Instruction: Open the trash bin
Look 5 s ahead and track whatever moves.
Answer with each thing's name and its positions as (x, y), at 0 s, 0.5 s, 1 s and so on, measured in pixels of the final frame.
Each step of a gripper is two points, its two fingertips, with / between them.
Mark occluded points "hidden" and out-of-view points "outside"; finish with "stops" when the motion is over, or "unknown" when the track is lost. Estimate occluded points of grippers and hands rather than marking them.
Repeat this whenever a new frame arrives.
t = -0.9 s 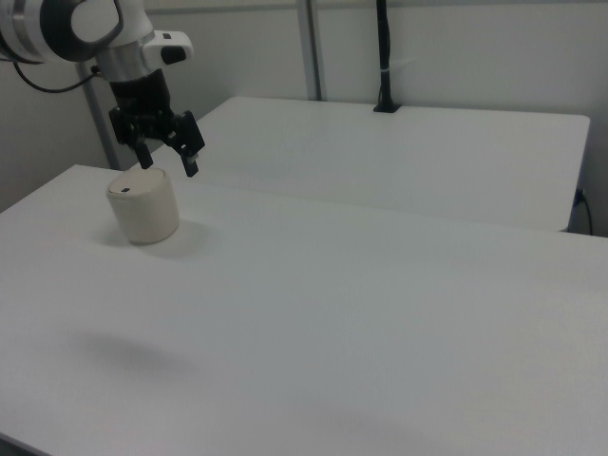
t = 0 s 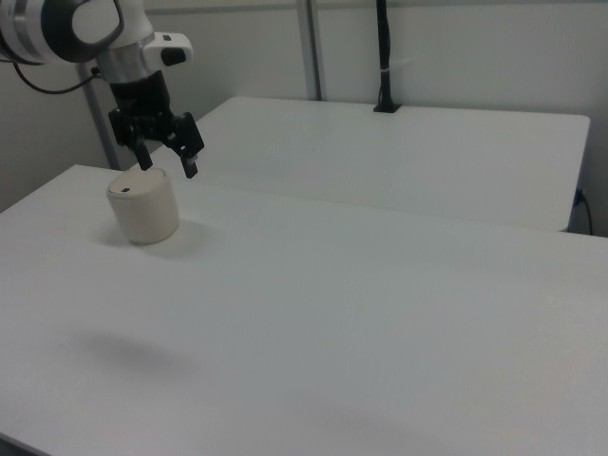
gripper: (192, 175)/(151, 168) (192, 175)/(151, 169) (194, 179)/(149, 177) (168, 167)/(159, 167) (152, 163)/(152, 163) (143, 157)/(143, 157) (130, 174)/(130, 173) (134, 181)/(134, 181) (128, 183)/(128, 183) stops

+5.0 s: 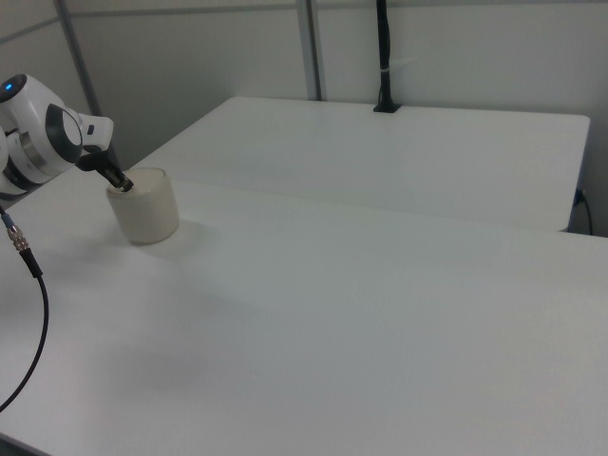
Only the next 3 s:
gripper: (130, 186)/(130, 186) (129, 187)/(128, 187) (126, 181)/(126, 180) (125, 145)/(125, 145) (110, 141)/(101, 131) (115, 146)/(85, 134) (161, 165)/(121, 151)

